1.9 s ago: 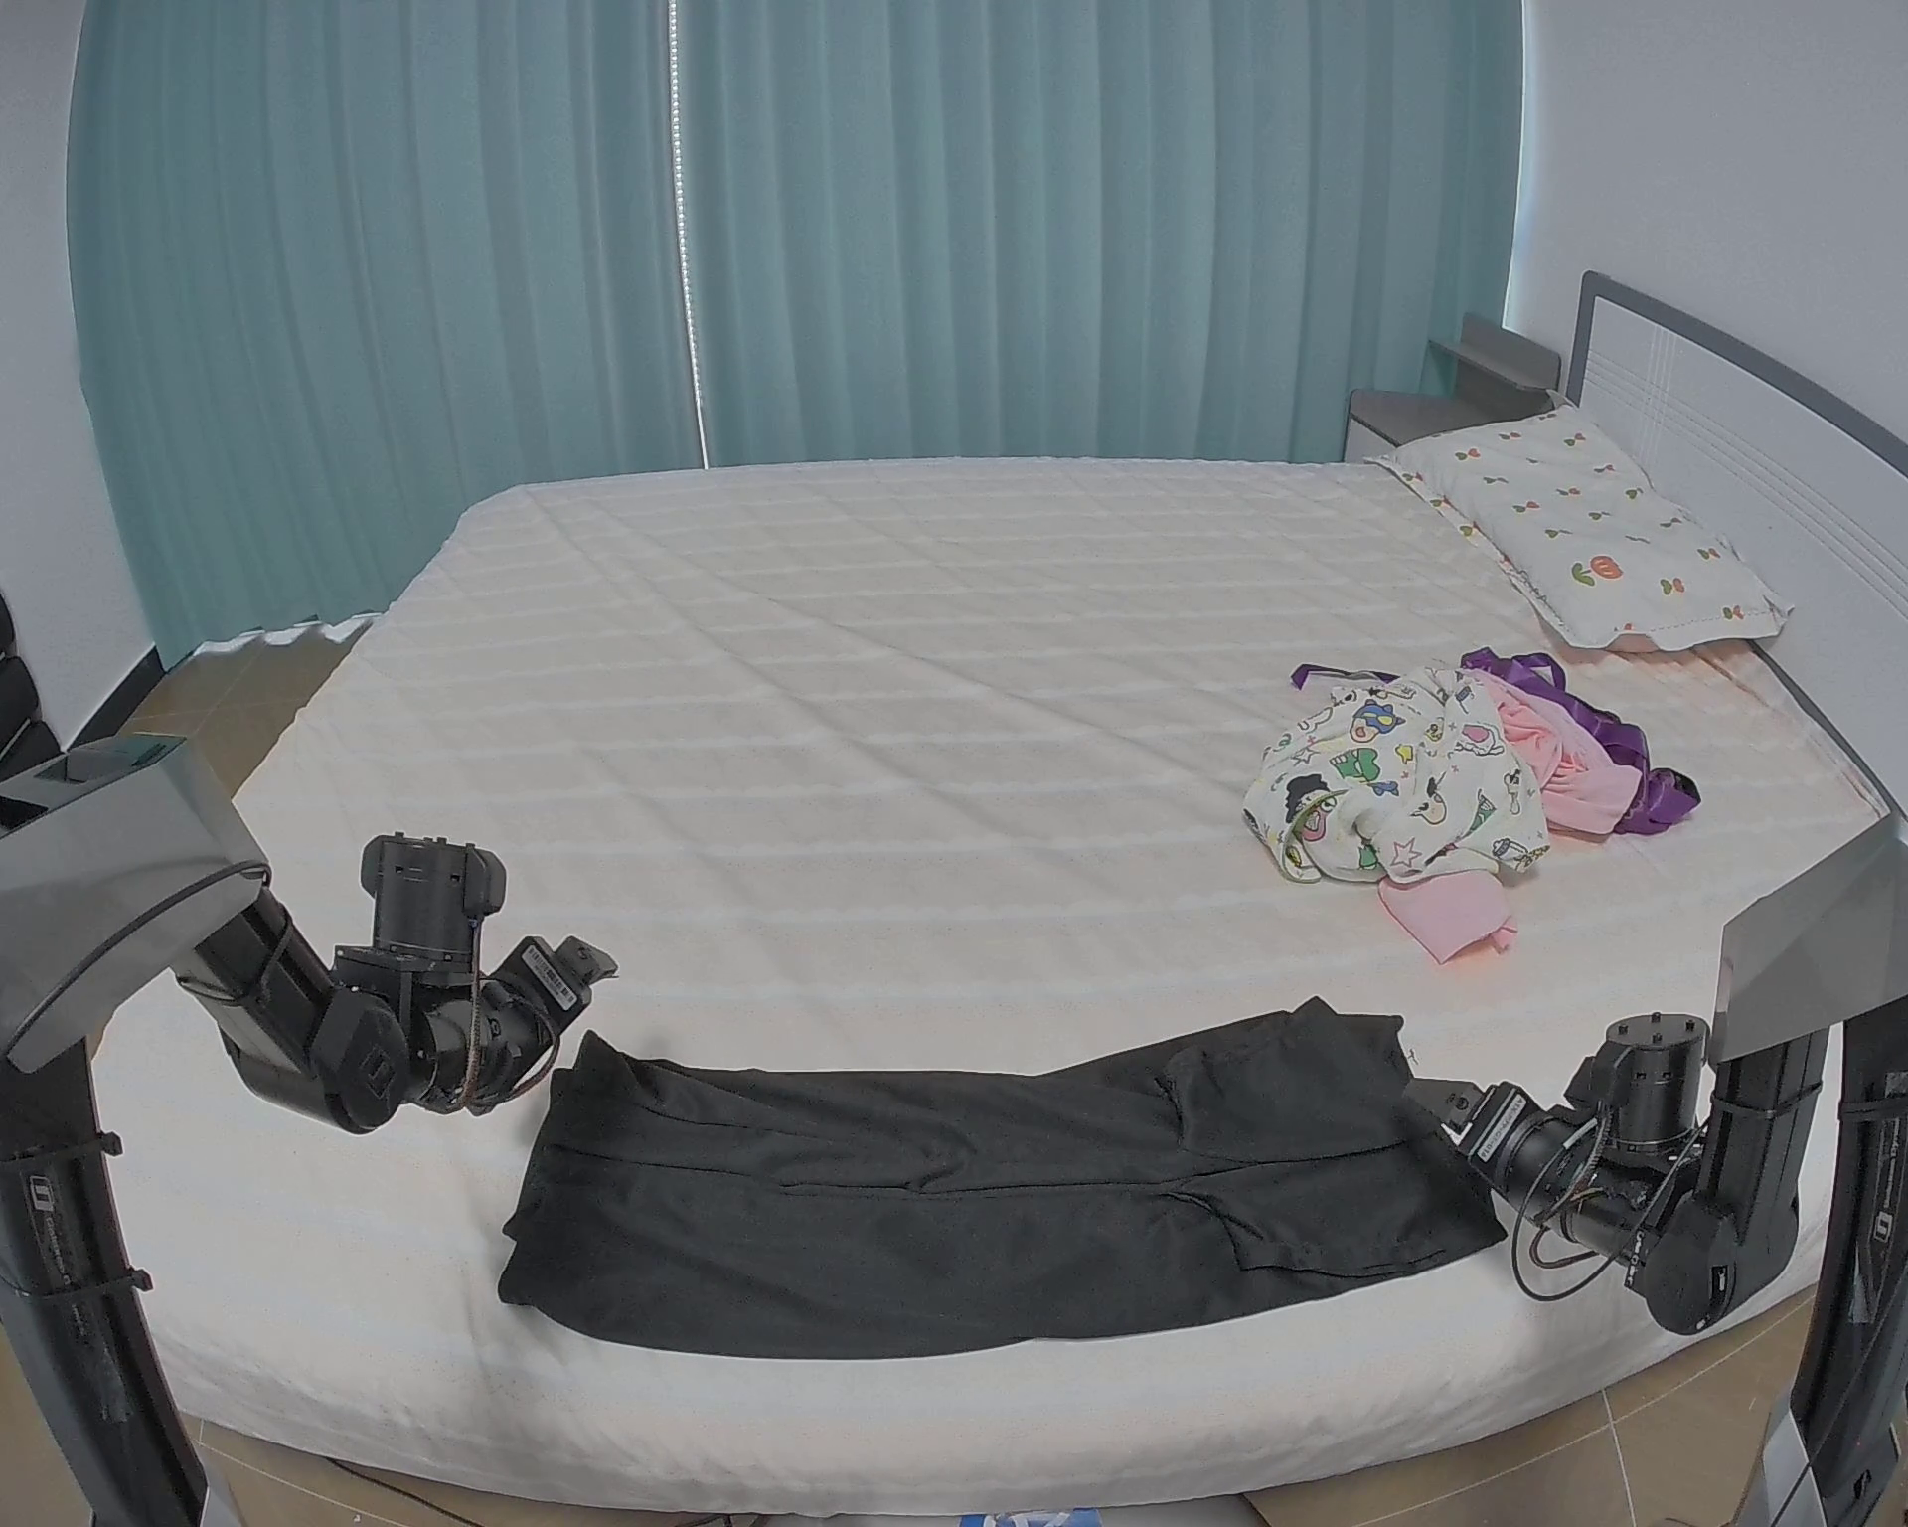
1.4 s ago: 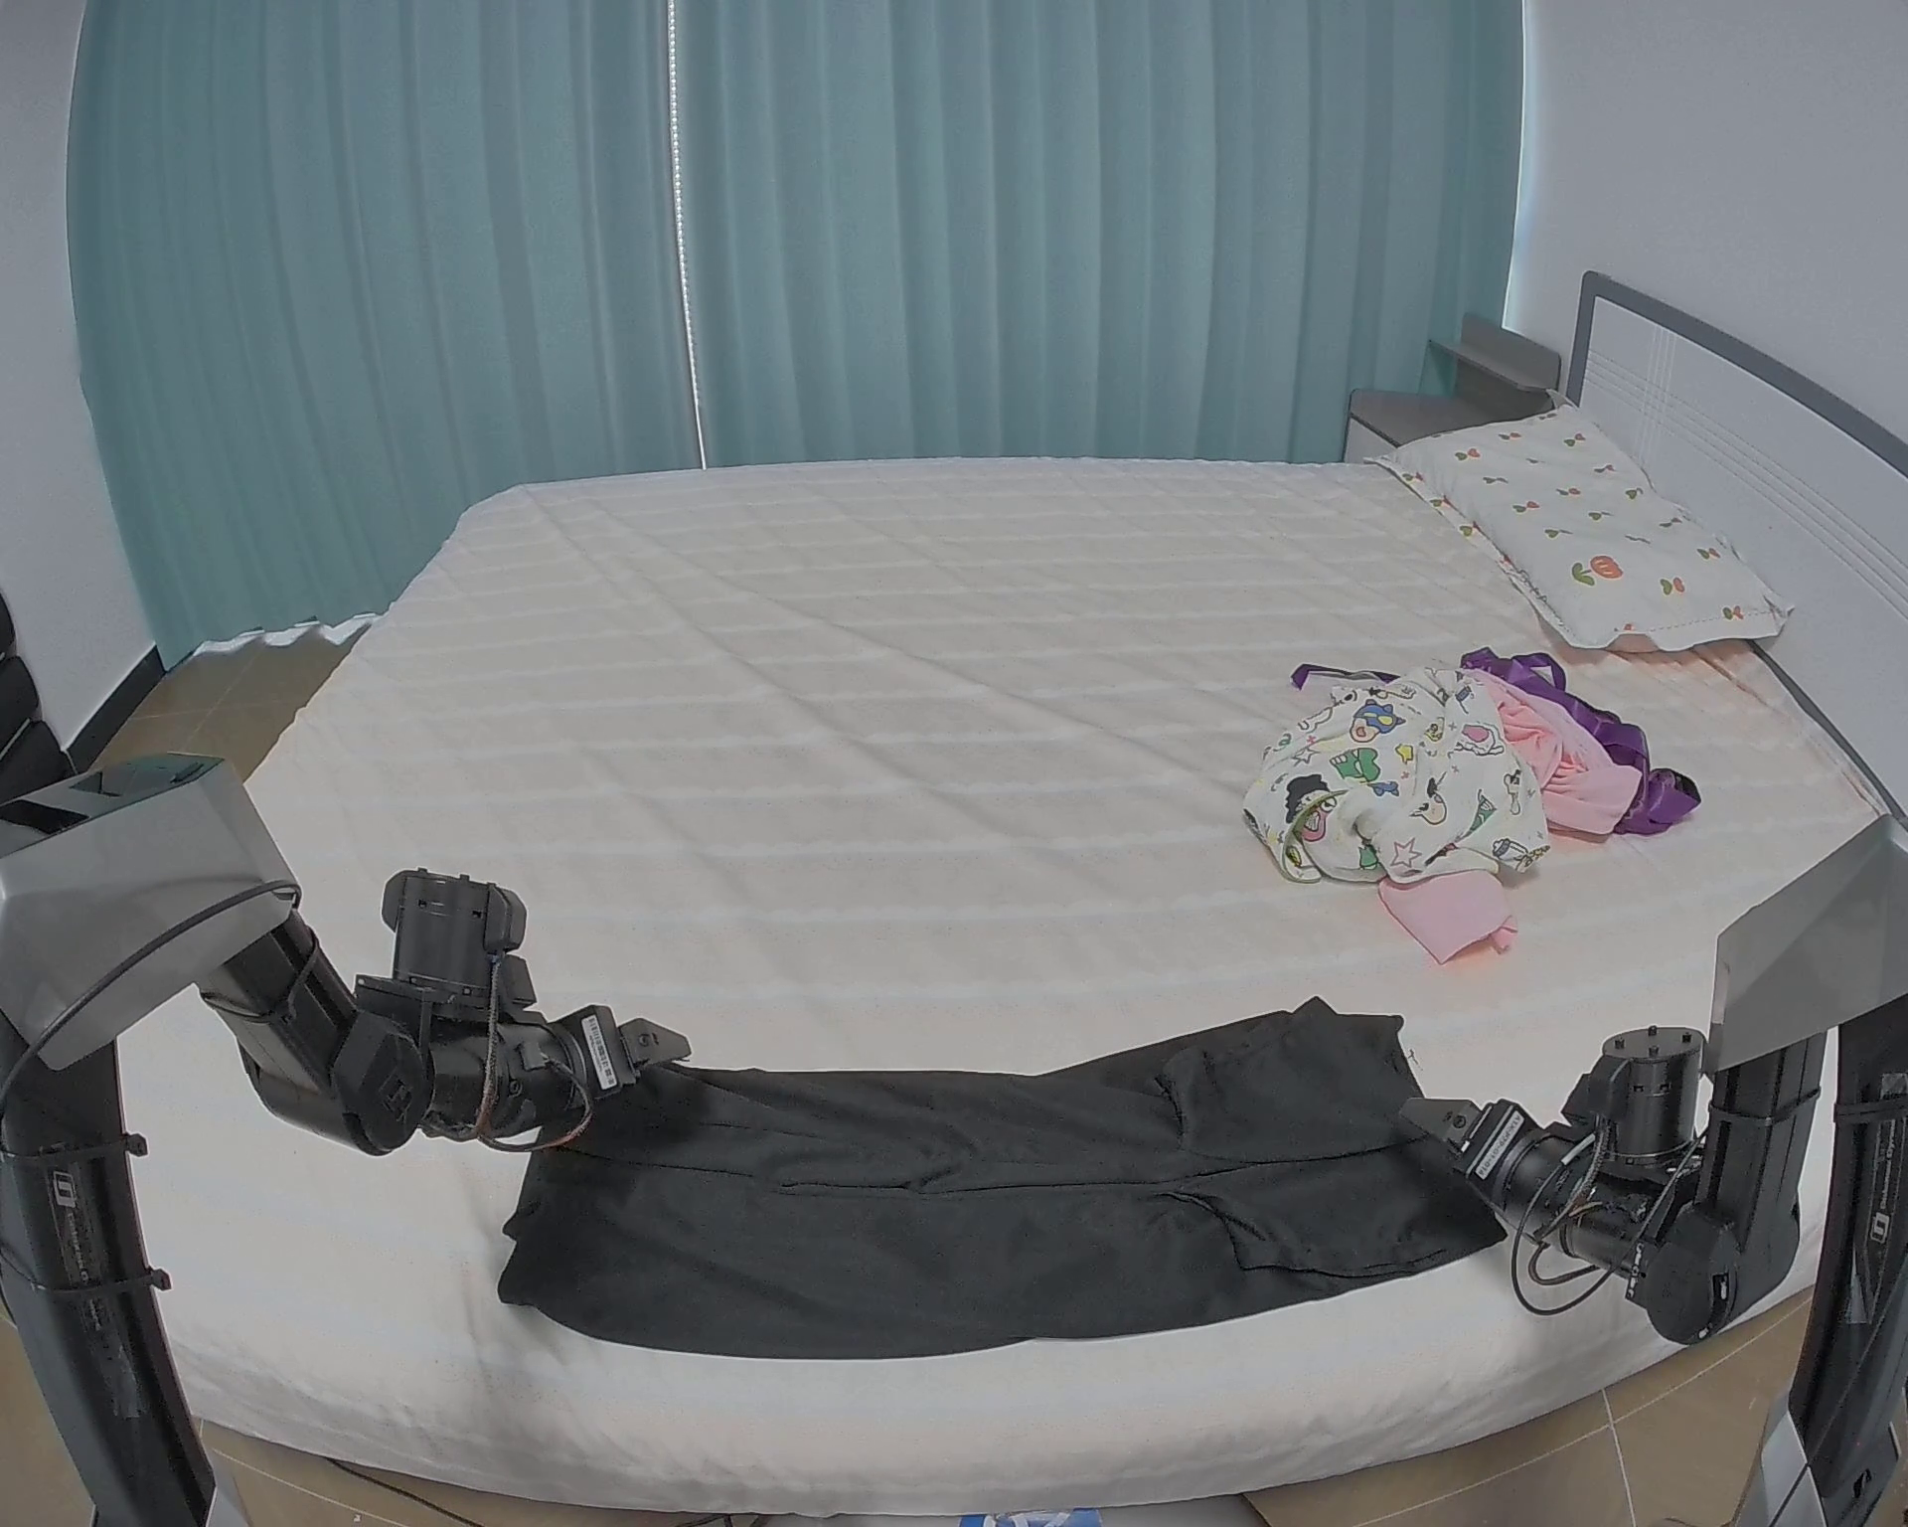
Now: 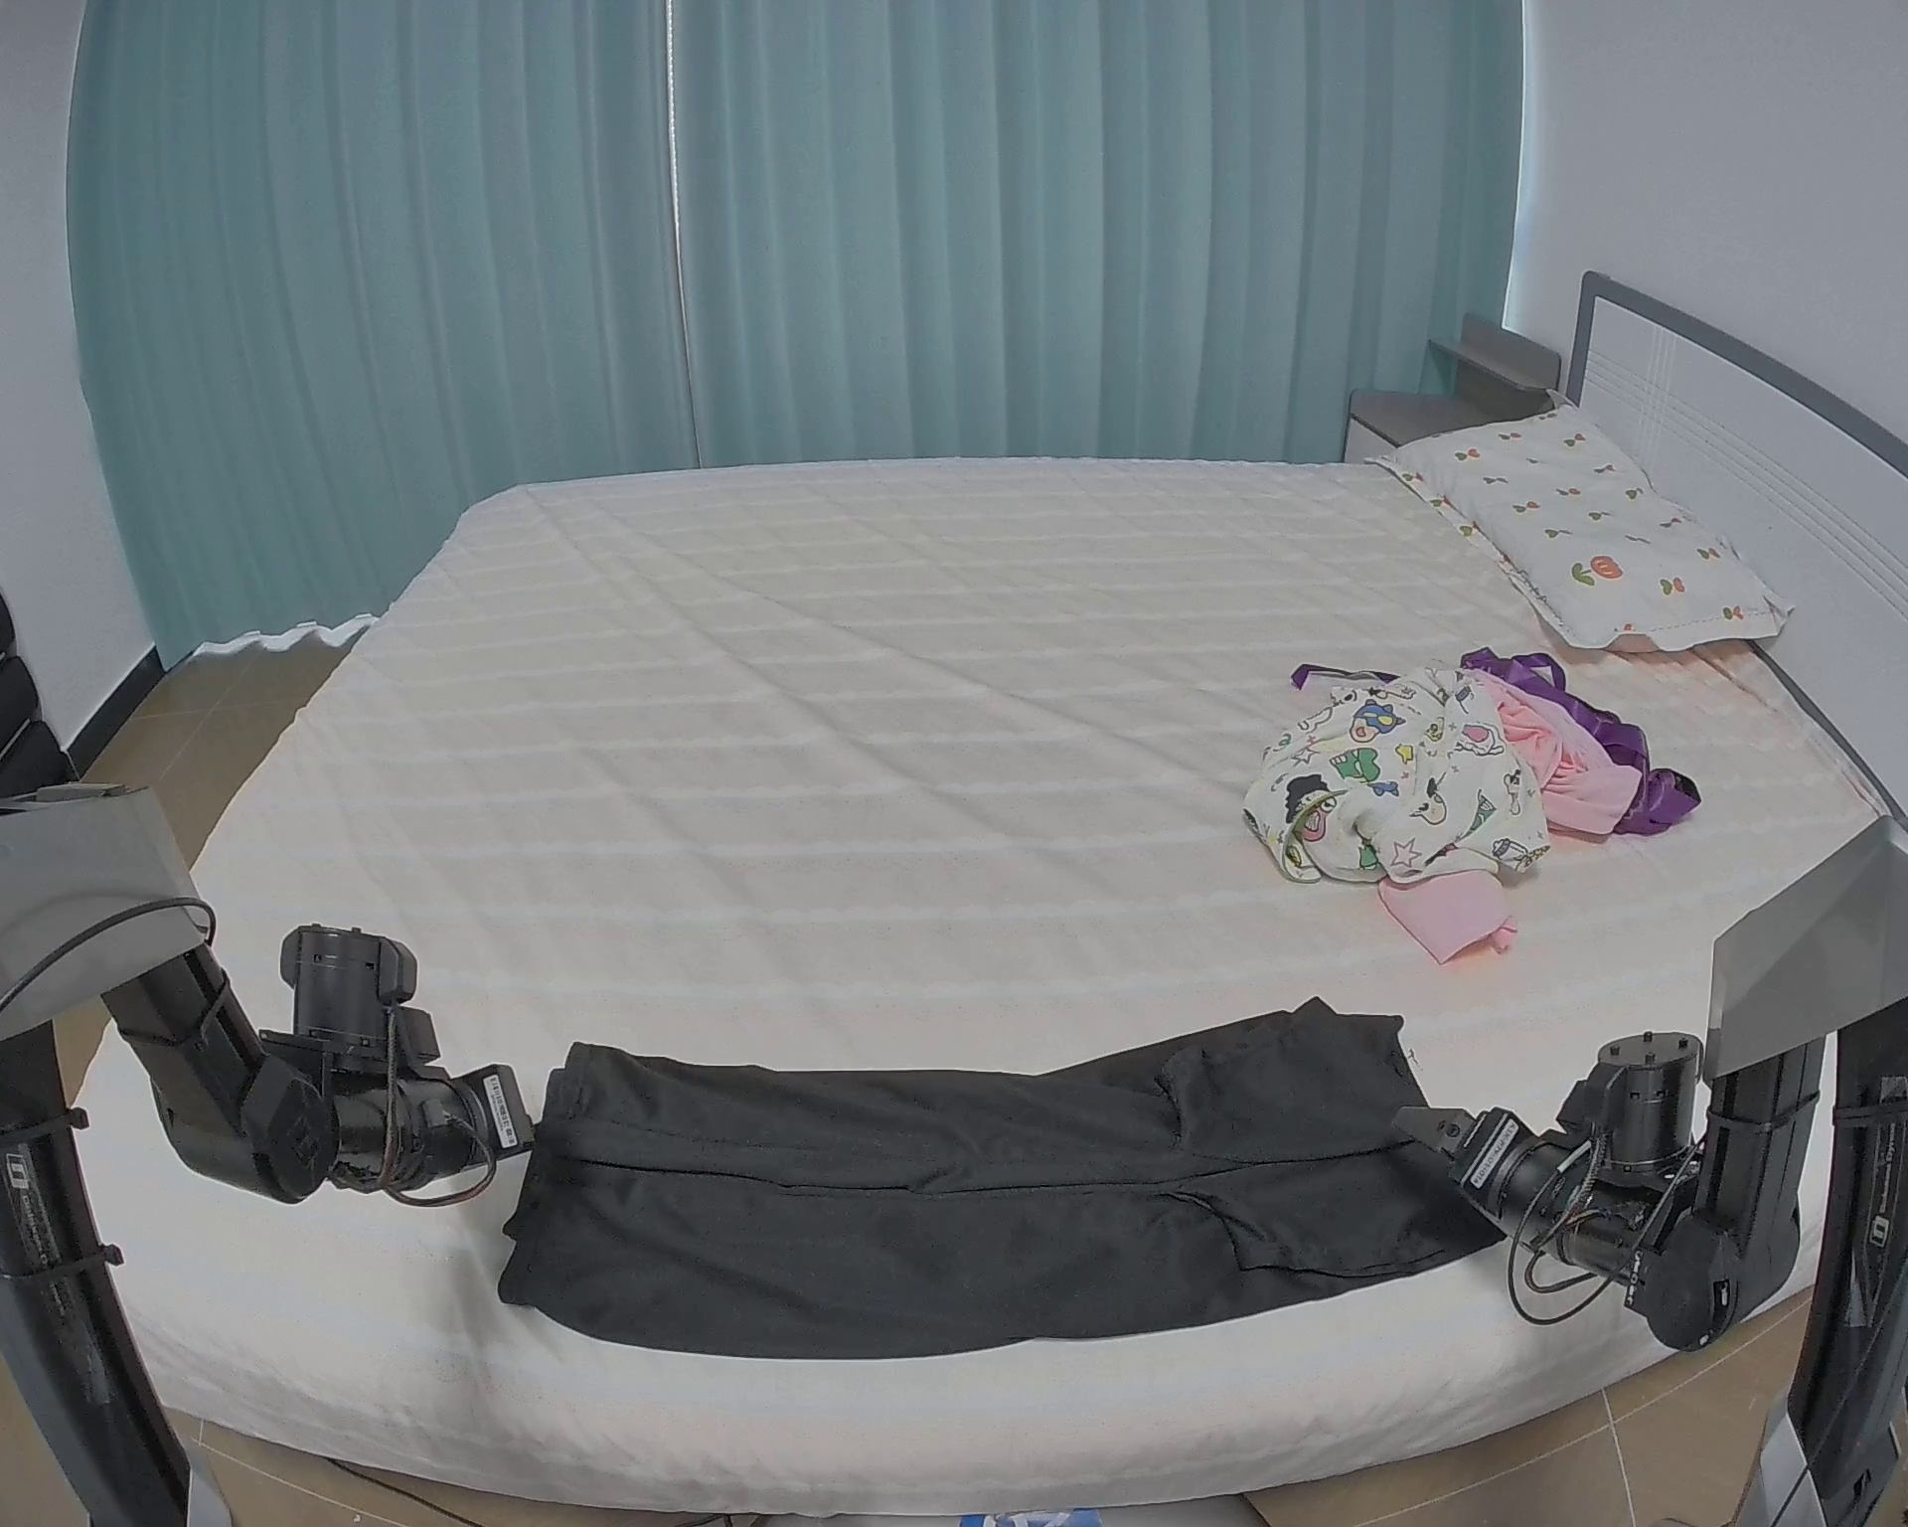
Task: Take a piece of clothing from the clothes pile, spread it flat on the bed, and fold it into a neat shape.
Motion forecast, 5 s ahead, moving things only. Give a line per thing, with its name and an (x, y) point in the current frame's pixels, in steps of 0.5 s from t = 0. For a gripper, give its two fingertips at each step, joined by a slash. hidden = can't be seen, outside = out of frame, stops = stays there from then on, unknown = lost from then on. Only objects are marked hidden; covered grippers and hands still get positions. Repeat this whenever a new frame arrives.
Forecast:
robot's left gripper: (522, 1125)/(528, 1123) (501, 1141)/(507, 1139) (502, 1151)/(507, 1148) (535, 1111)/(540, 1106) (548, 1131)/(552, 1126) (551, 1143)/(555, 1139) (548, 1148)/(553, 1143) (530, 1132)/(533, 1127) (497, 1149)/(563, 1074) (523, 1154)/(595, 1080) (529, 1153)/(534, 1148)
robot's right gripper: (1405, 1112)/(1480, 1179) (1405, 1113)/(1479, 1181) (1428, 1080)/(1498, 1152) (1394, 1040)/(1462, 1103) (1322, 991)/(1399, 1042) (1320, 1038)/(1334, 1045) (1366, 1046)/(1370, 1049) (1355, 1010)/(1426, 1074) (1374, 1025)/(1442, 1097) (1380, 1016)/(1446, 1088) (1399, 1017)/(1463, 1089)

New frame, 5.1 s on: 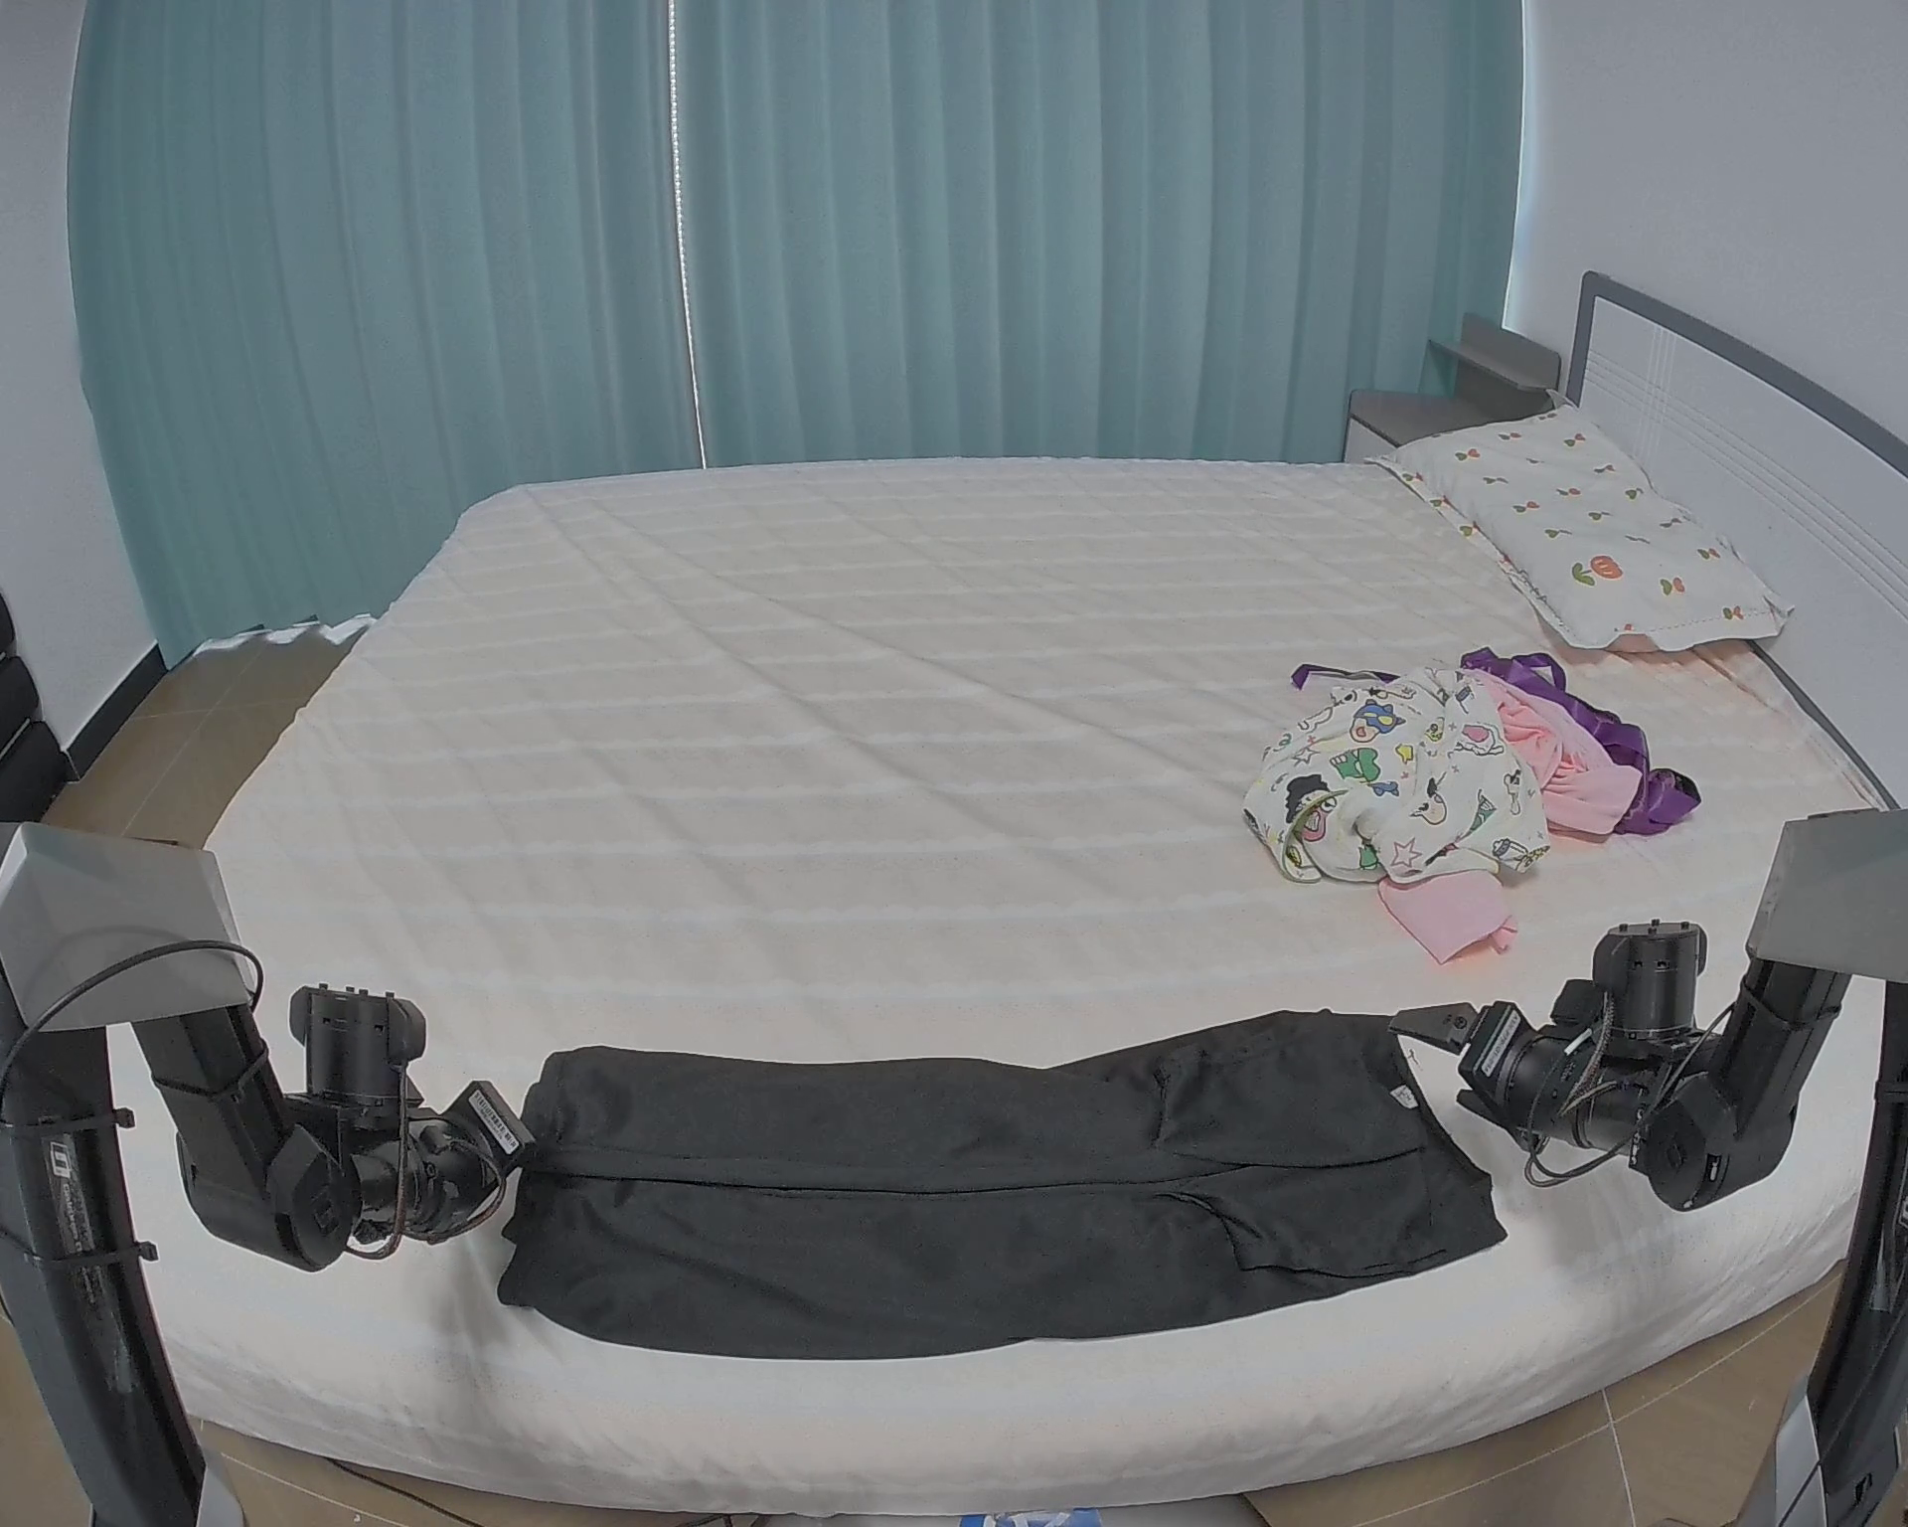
robot's left gripper: (523, 1151)/(528, 1146) (522, 1151)/(526, 1146) (521, 1149)/(526, 1144) (522, 1148)/(526, 1143) (522, 1151)/(526, 1146) (521, 1158)/(526, 1153) (519, 1161)/(524, 1157) (484, 1185)/(561, 1101) (481, 1157)/(587, 1113) (515, 1152)/(623, 1125) (524, 1170)/(631, 1148)
robot's right gripper: (1400, 1012)/(1463, 1085) (1382, 980)/(1440, 1058) (1352, 976)/(1411, 1052) (1376, 1007)/(1389, 1026) (1403, 1004)/(1406, 1009) (1430, 990)/(1433, 995) (1435, 982)/(1438, 987) (1417, 954)/(1466, 1042) (1450, 1026)/(1503, 1117) (1454, 1042)/(1502, 1129) (1451, 1049)/(1498, 1136)

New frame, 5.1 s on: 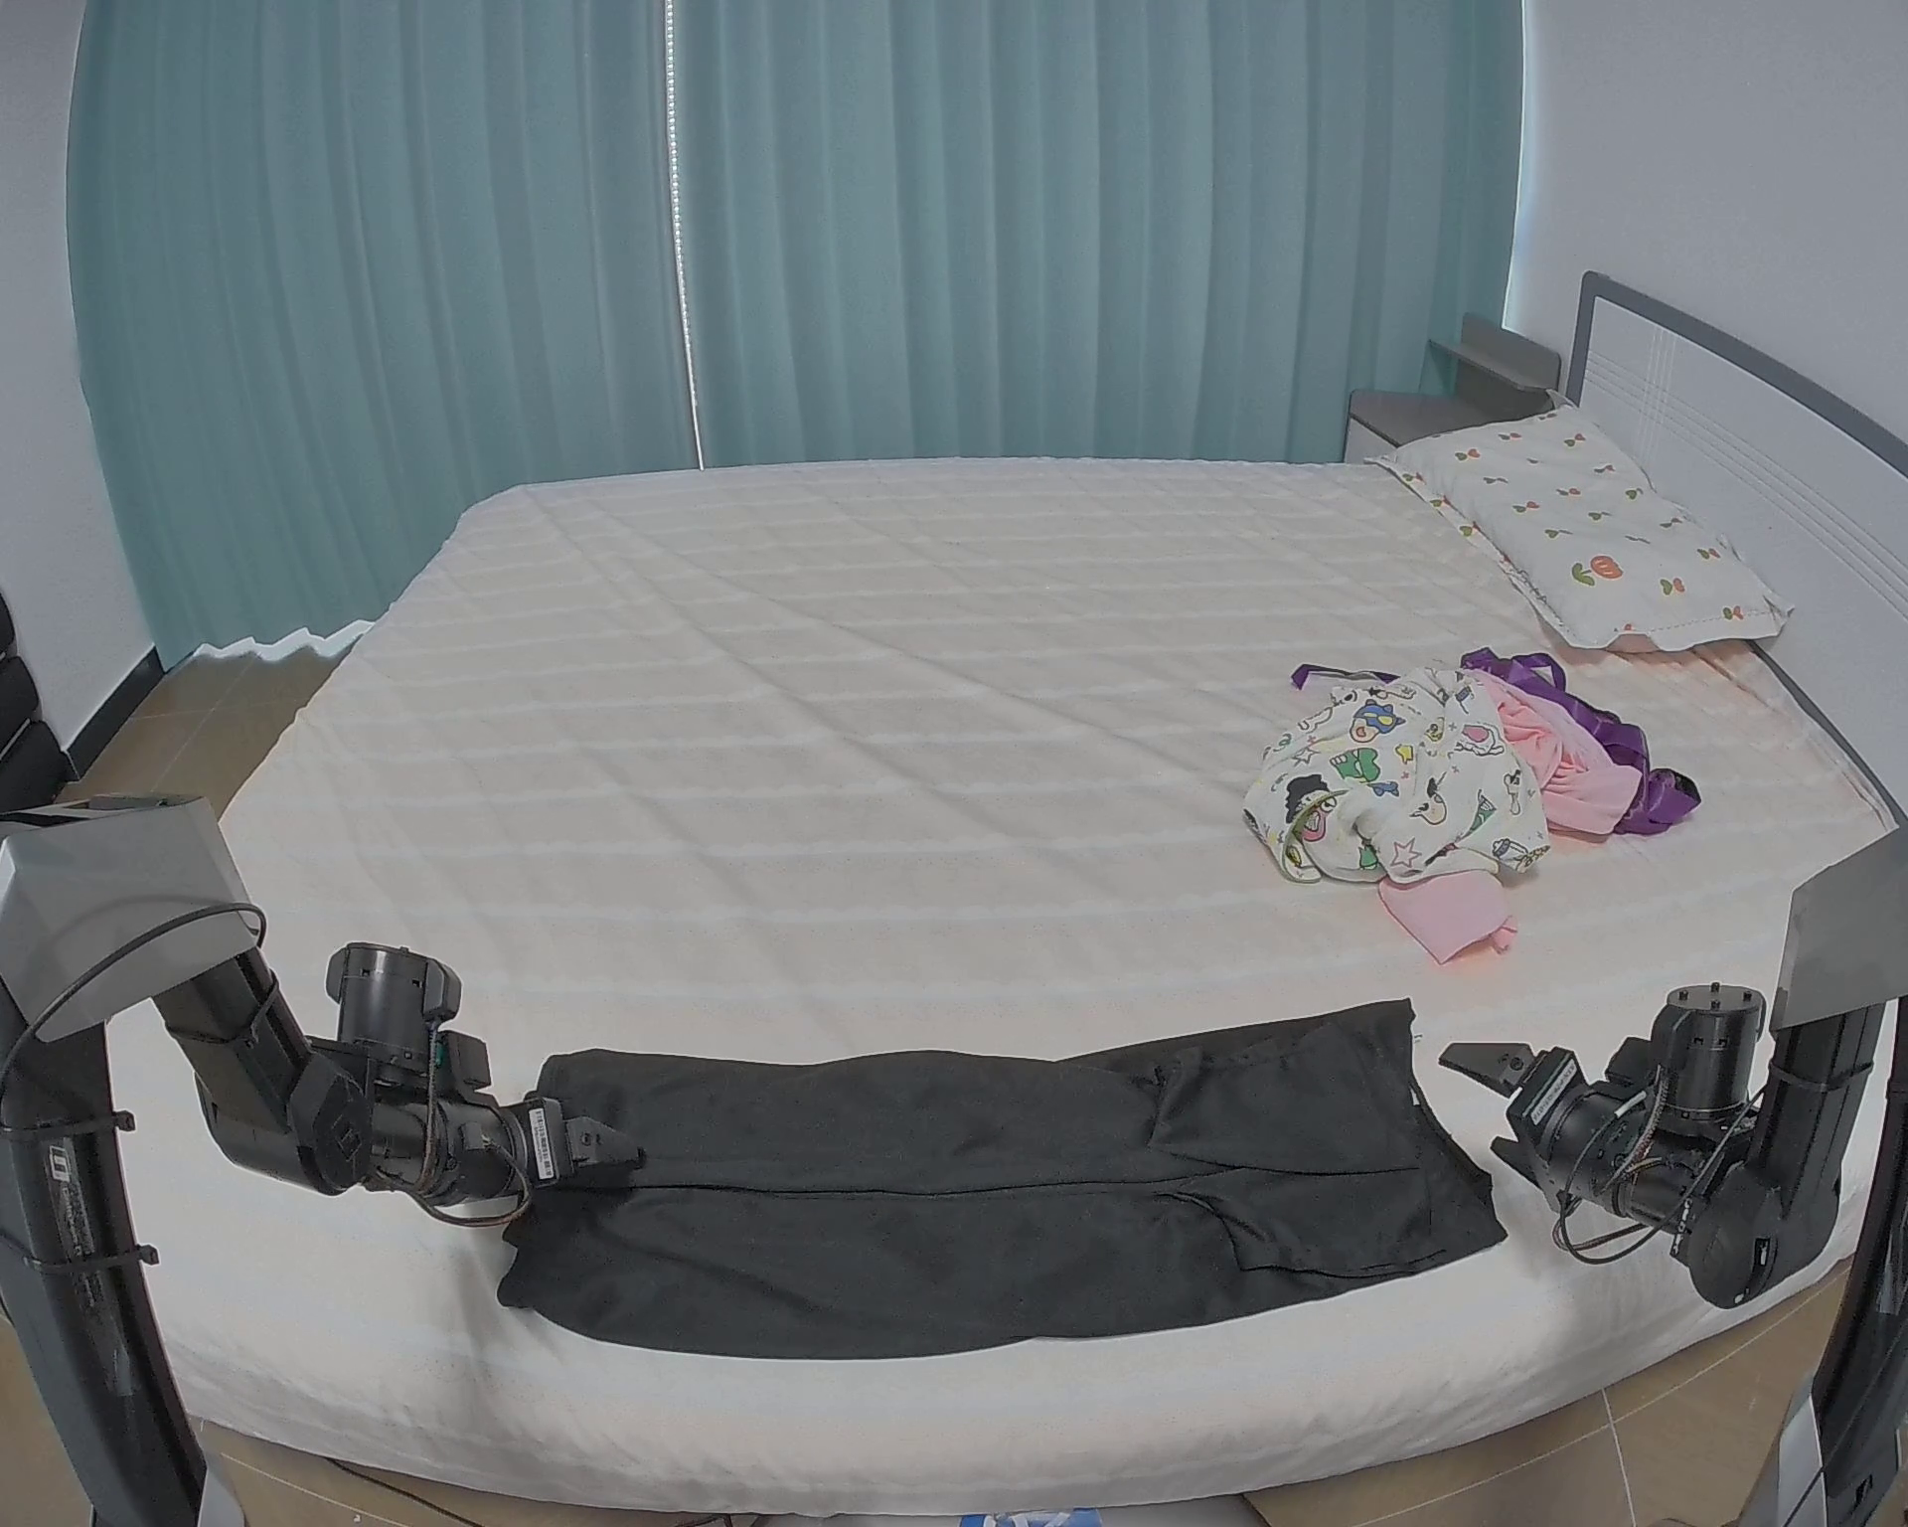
black trousers: (1002, 1184) (994, 1182) (972, 1181) (902, 1187) (841, 1195) (843, 1202) (831, 1202) (785, 1204) (757, 1206) (758, 1194) (760, 1154)
robot's left gripper: (527, 1172)/(635, 1150) (564, 1173)/(574, 1171) (507, 1152)/(516, 1149) (434, 1133)/(441, 1129) (340, 1099)/(346, 1093) (436, 1094)/(444, 1088) (563, 1117)/(574, 1111) (645, 1127)/(656, 1122) (649, 1146)/(661, 1141) (651, 1141)/(662, 1136) (654, 1119)/(665, 1113)

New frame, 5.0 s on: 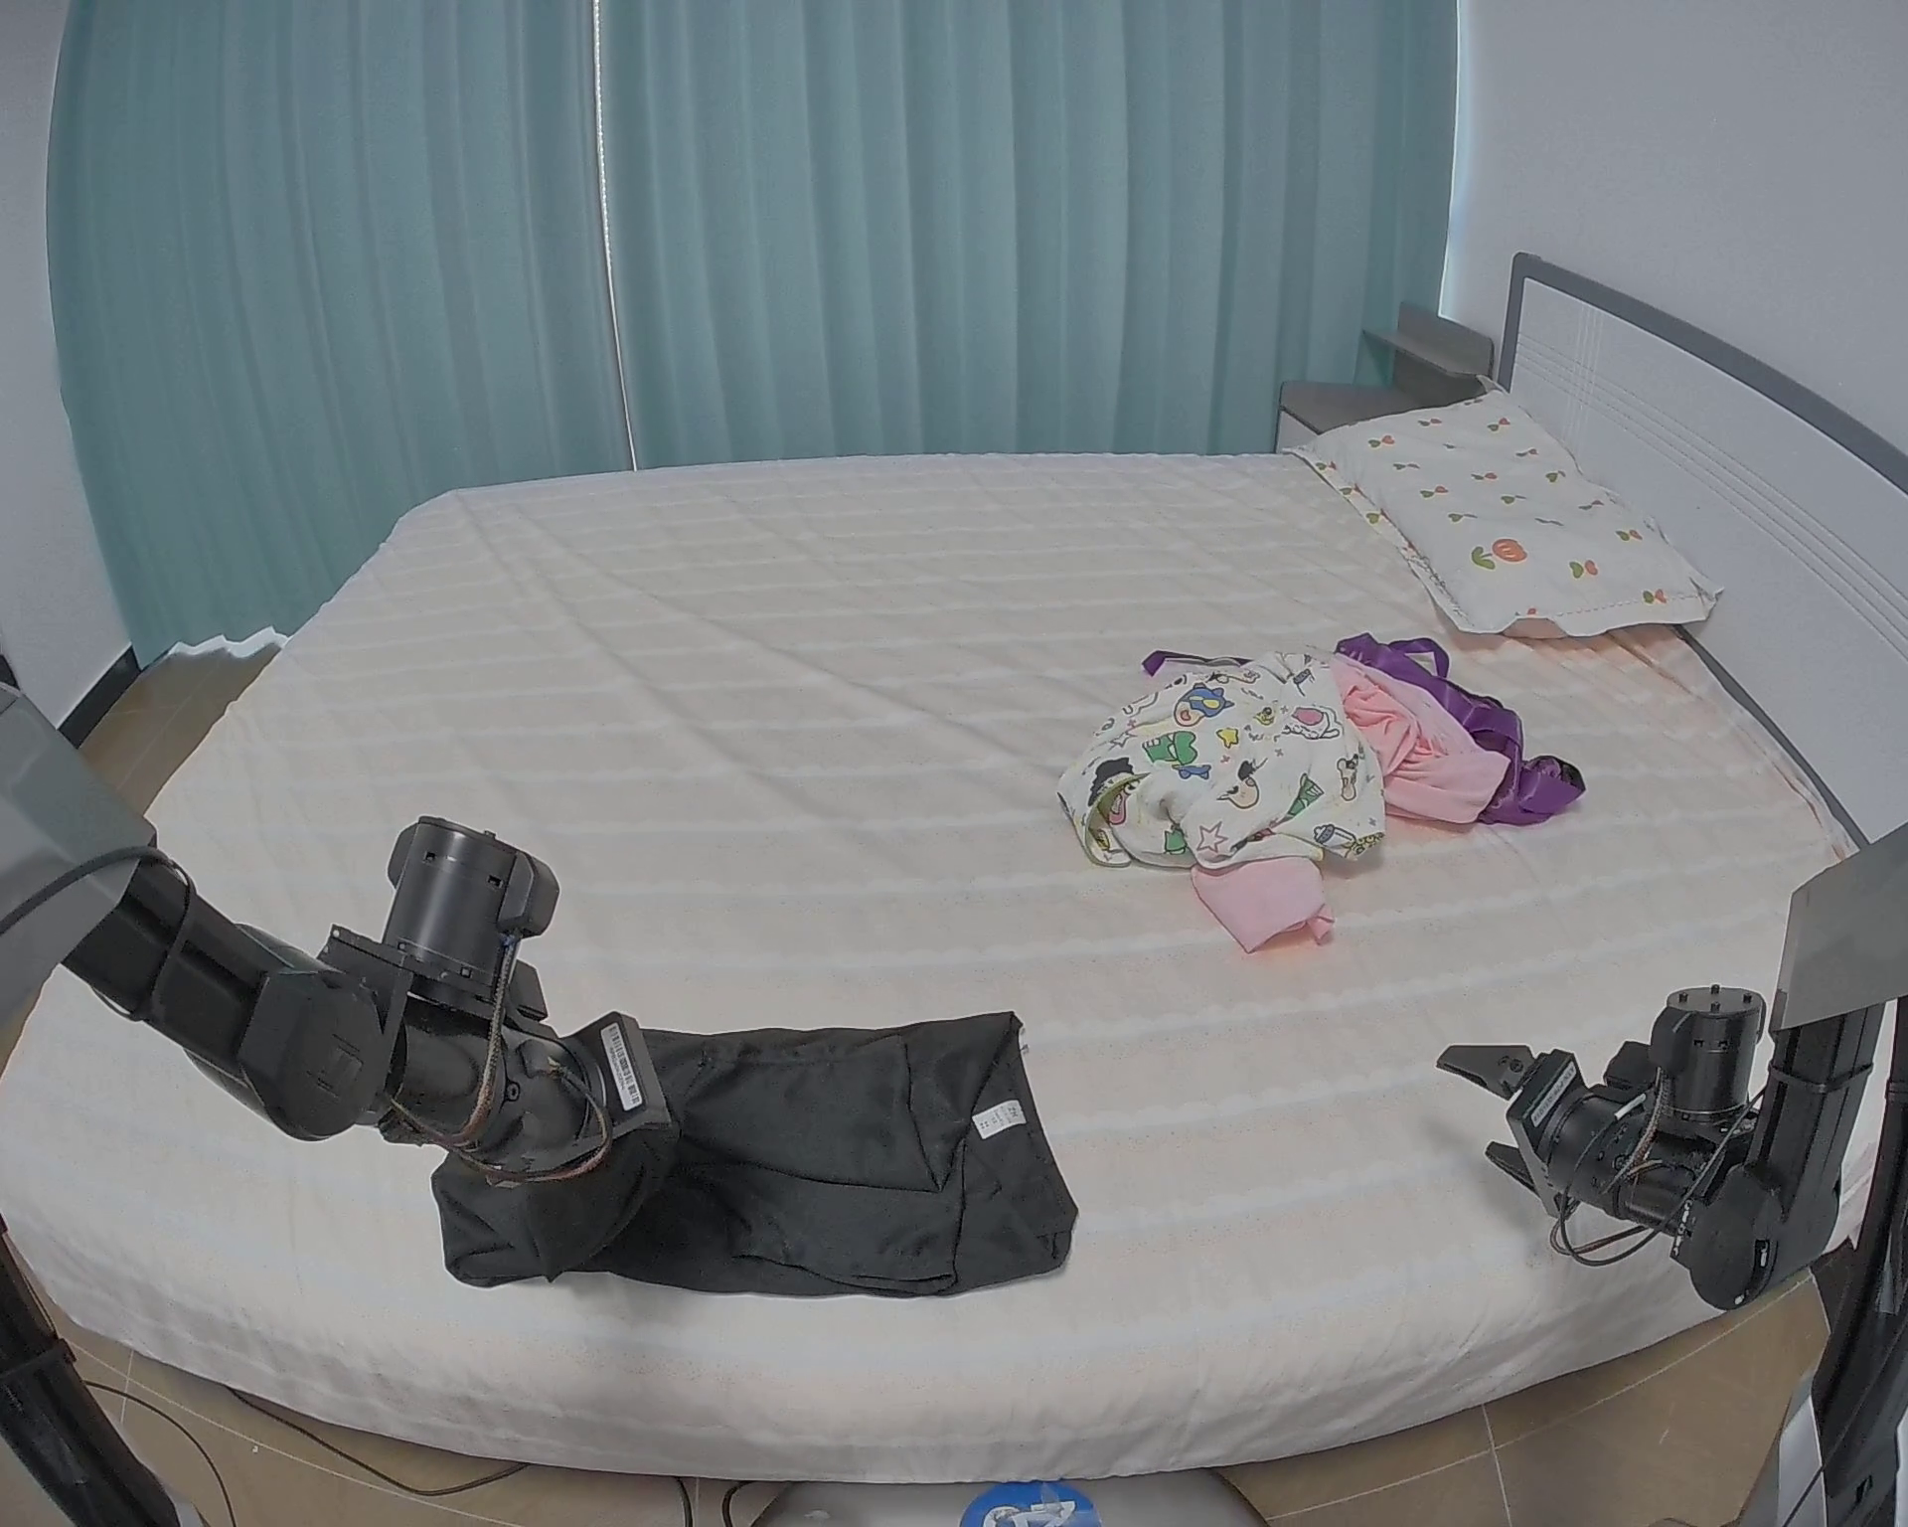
black trousers: (760, 1154) (754, 1151) (732, 1160) (710, 1168) (692, 1175) (689, 1173) (746, 1174) (875, 1180) (977, 1191) (996, 1195) (996, 1196)
robot's left gripper: (654, 1119)/(665, 1113) (692, 1082)/(704, 1076) (745, 1071)/(757, 1065) (816, 1084)/(837, 1073) (763, 1091)/(888, 1002) (641, 1117)/(742, 1002) (567, 1141)/(641, 1015) (526, 1168)/(589, 1039) (525, 1185)/(588, 1057) (533, 1177)/(594, 1050) (538, 1191)/(600, 1067)
robot's right gripper: (1449, 1052)/(1493, 1141) (1449, 1051)/(1494, 1141) (1449, 1050)/(1493, 1140) (1449, 1049)/(1493, 1139) (1449, 1052)/(1493, 1141) (1447, 1055)/(1492, 1145) (1428, 1069)/(1476, 1157) (1383, 1079)/(1437, 1162) (1273, 1091)/(1348, 1164) (1112, 1078)/(1239, 1094) (1080, 1107)/(1196, 1085)

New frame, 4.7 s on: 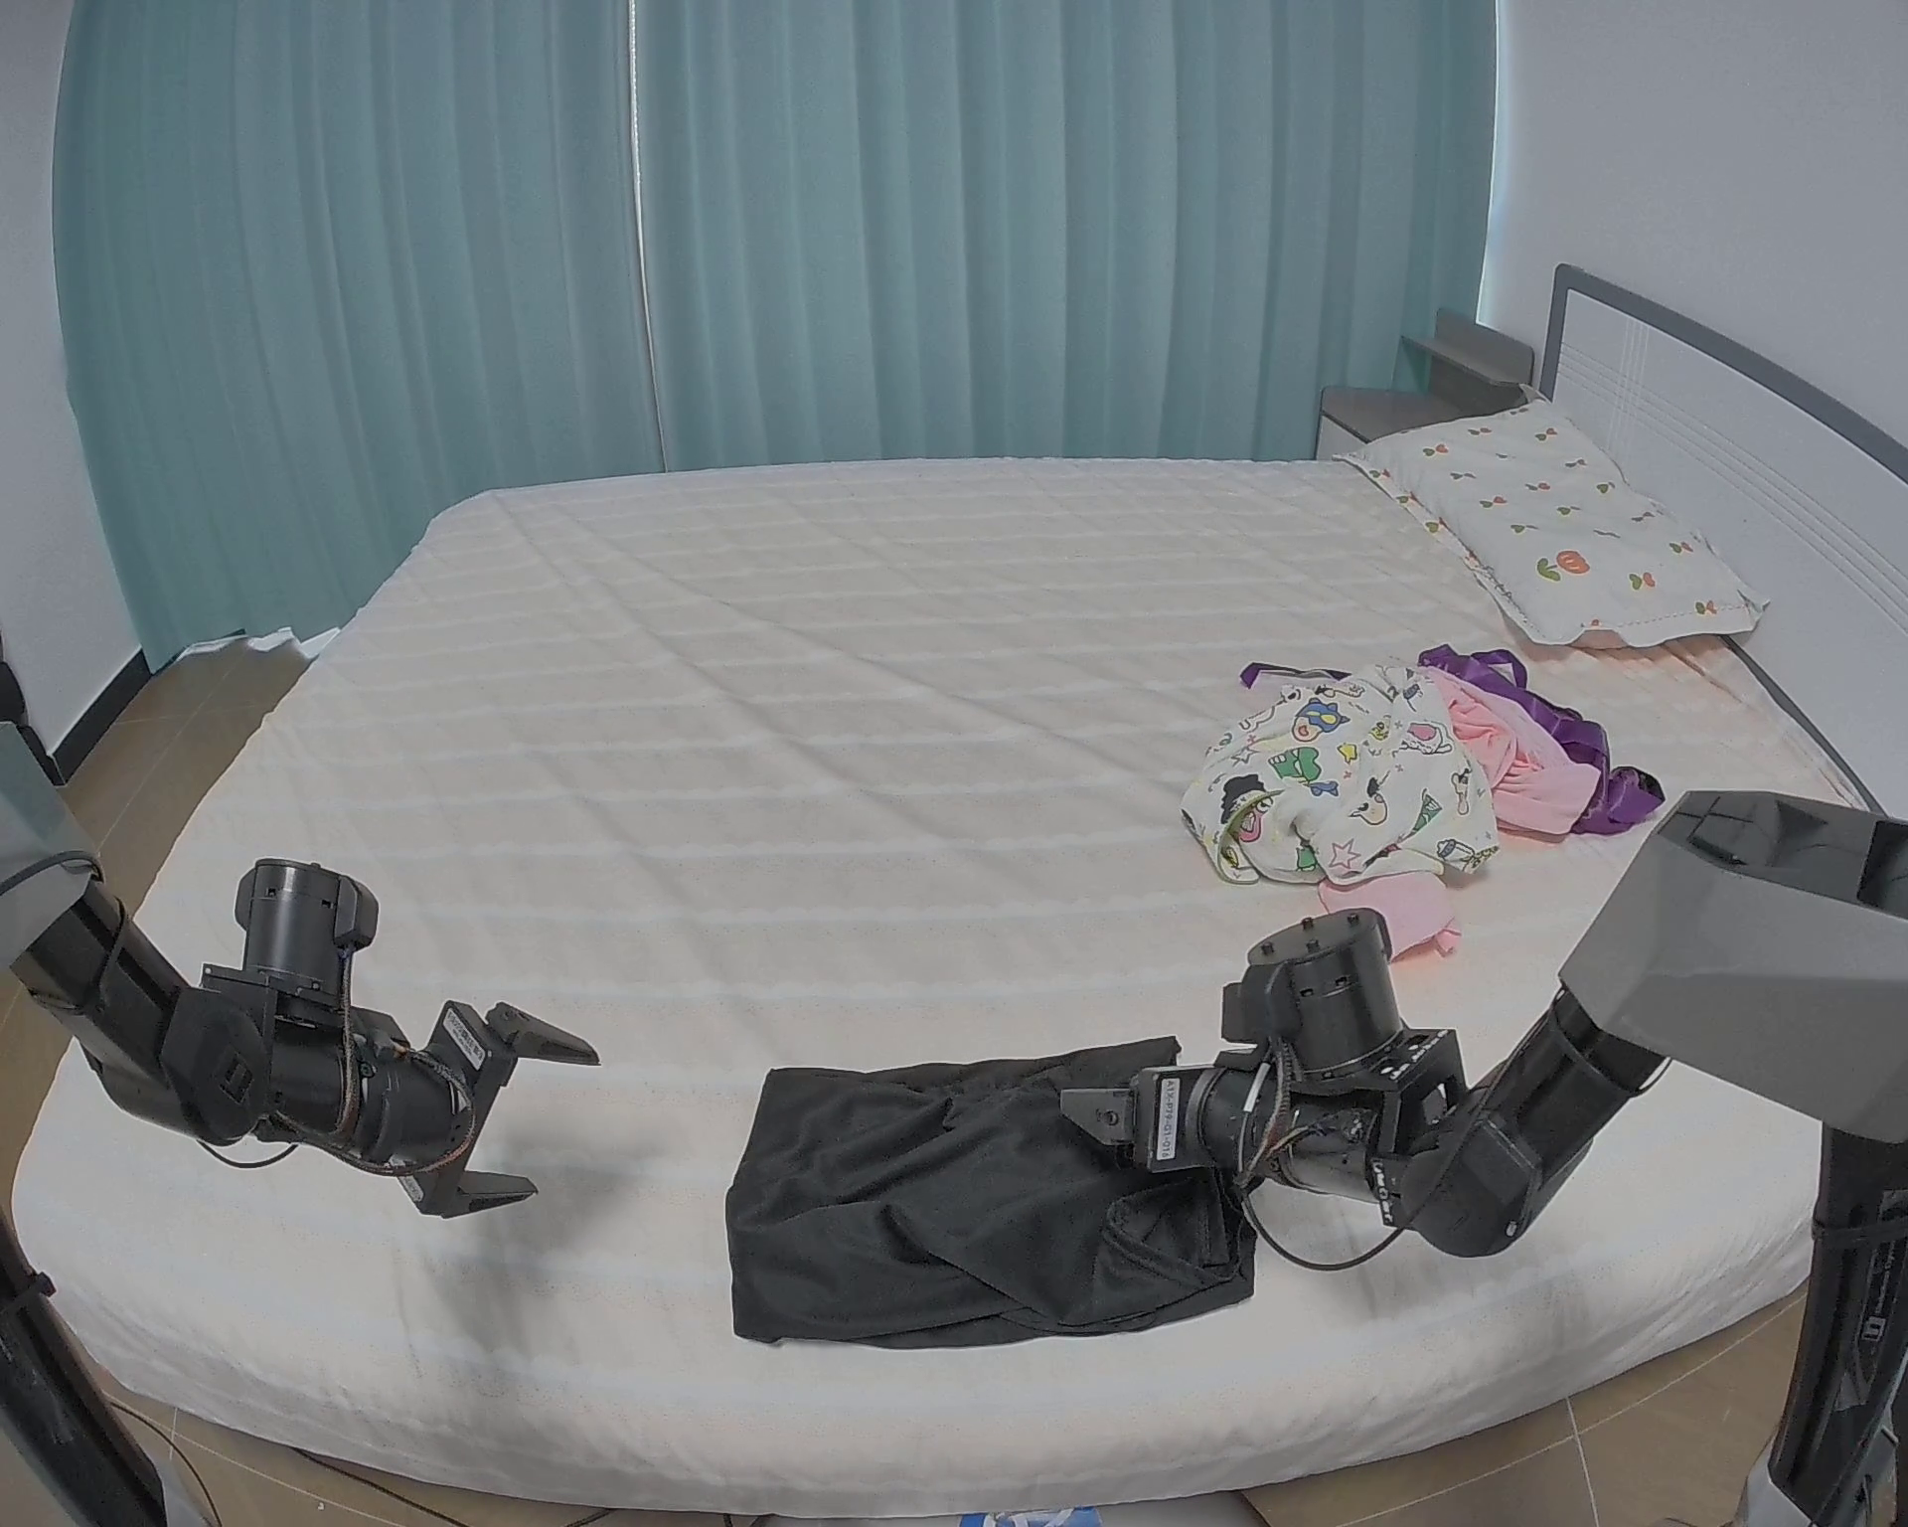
robot's right gripper: (1073, 1088)/(1206, 1077) (1131, 1098)/(1156, 1094) (1185, 1010)/(1192, 1011) (1175, 1010)/(1190, 1018) (1181, 985)/(1280, 1034) (1099, 1119)/(1217, 1129) (1142, 1191)/(1158, 1190) (1239, 1223)/(1245, 1223) (1283, 1270)/(1288, 1269) (1228, 1208)/(1338, 1206) (1179, 1007)/(1277, 1048)

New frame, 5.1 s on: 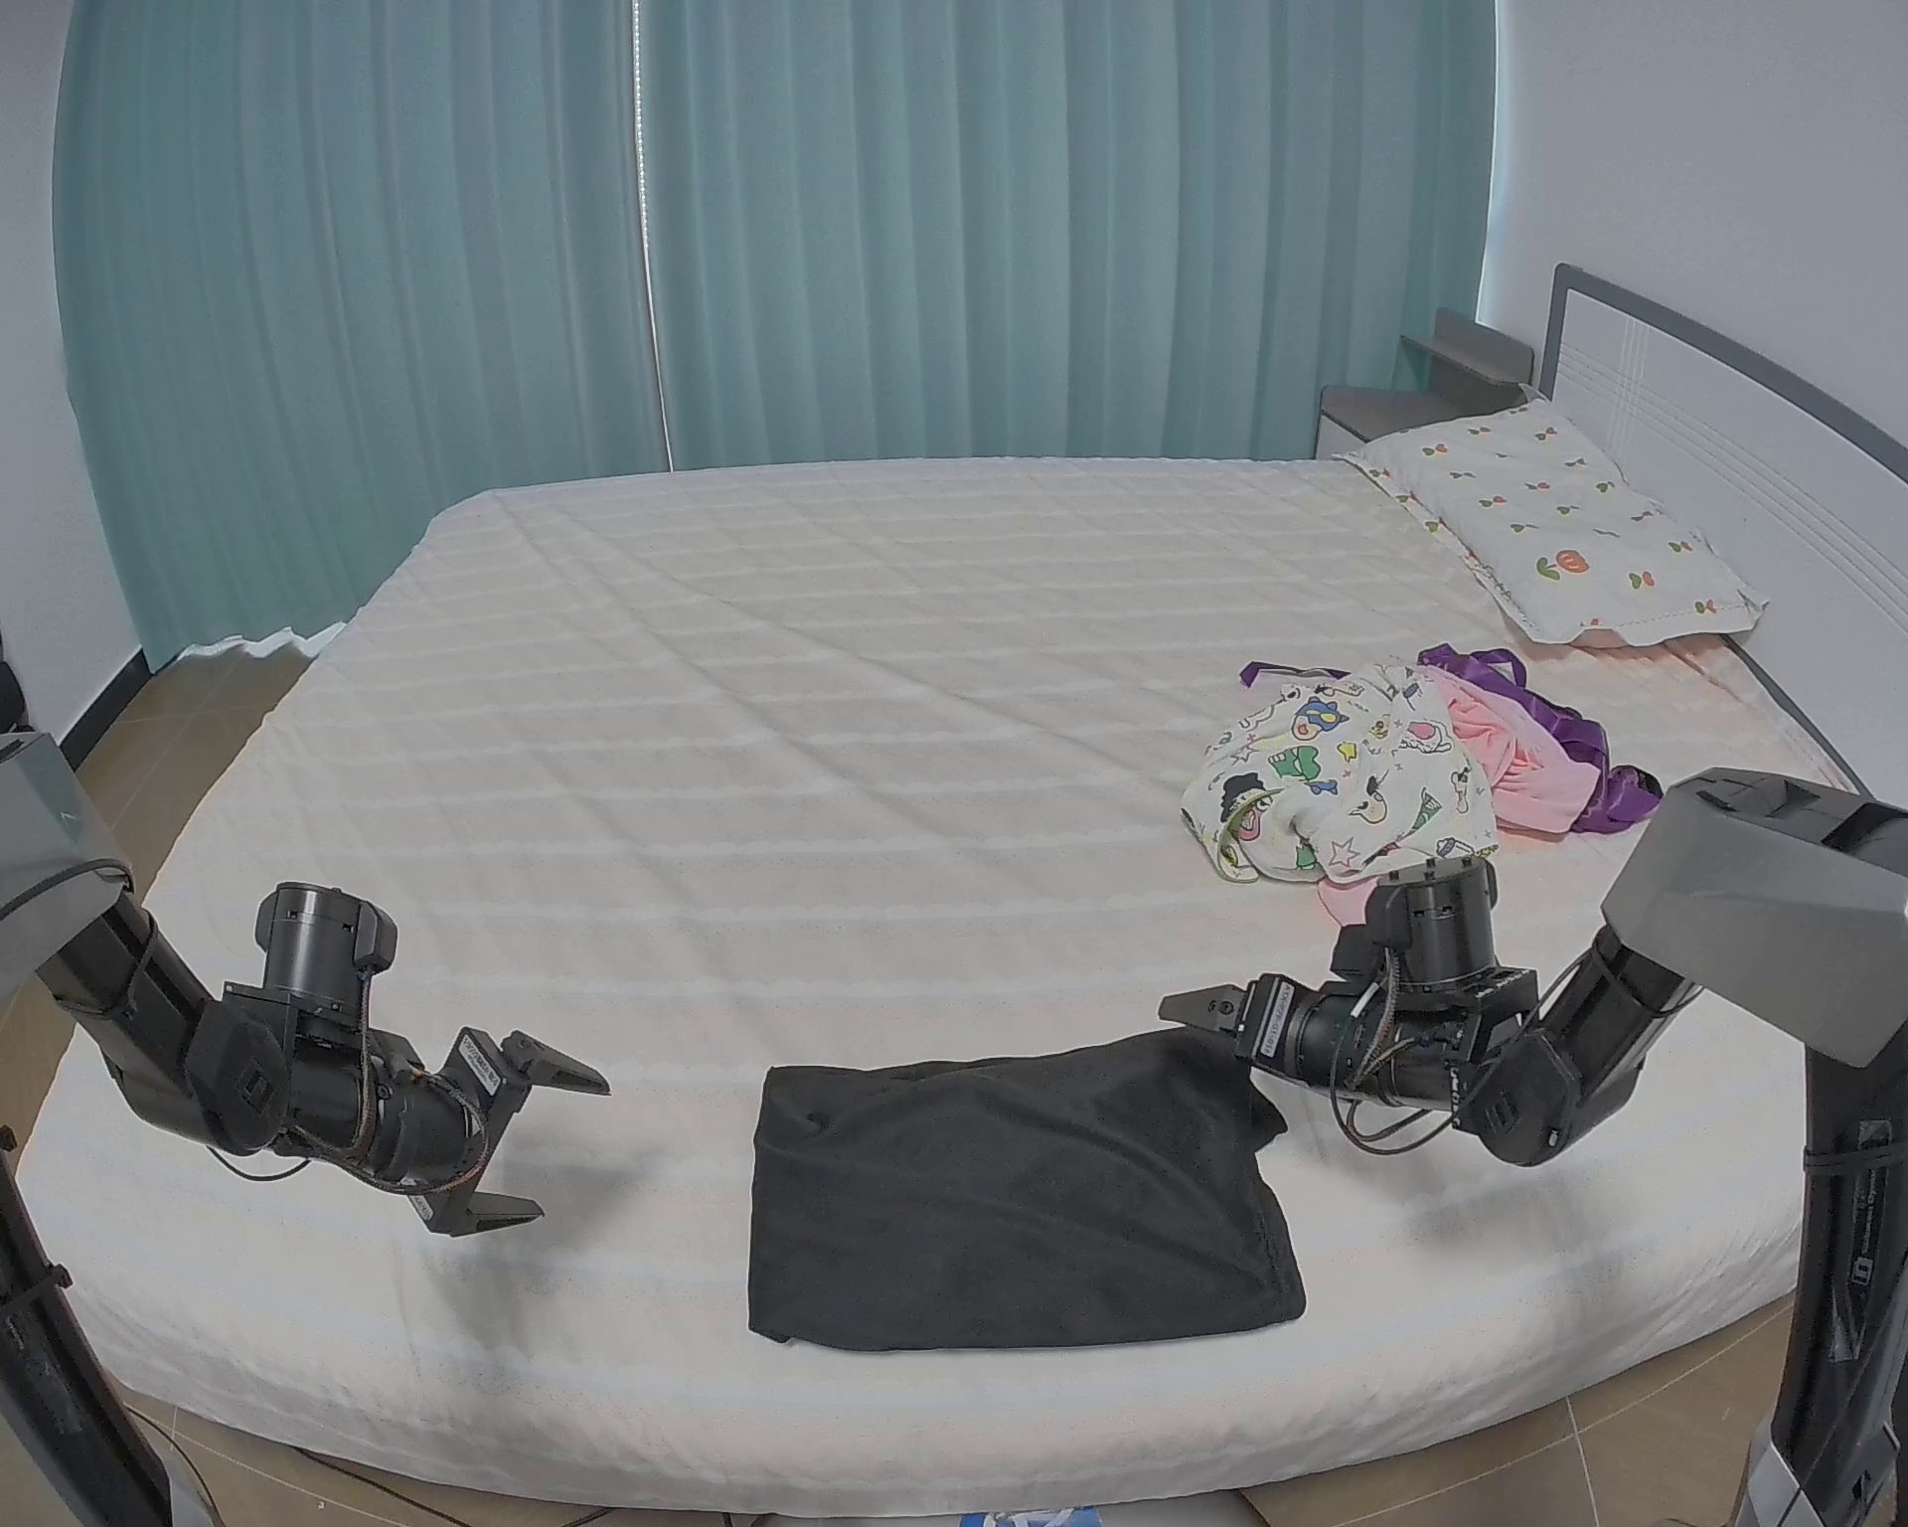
robot's right gripper: (1166, 997)/(1261, 1041) (1206, 1015)/(1210, 1018) (1238, 1013)/(1242, 1016) (1244, 1019)/(1257, 1031) (1229, 1032)/(1313, 1101) (1225, 1208)/(1321, 1244) (1236, 1259)/(1291, 1271) (1288, 1290)/(1293, 1291) (1299, 1303)/(1305, 1303) (1245, 1246)/(1339, 1274) (1259, 1225)/(1343, 1272)

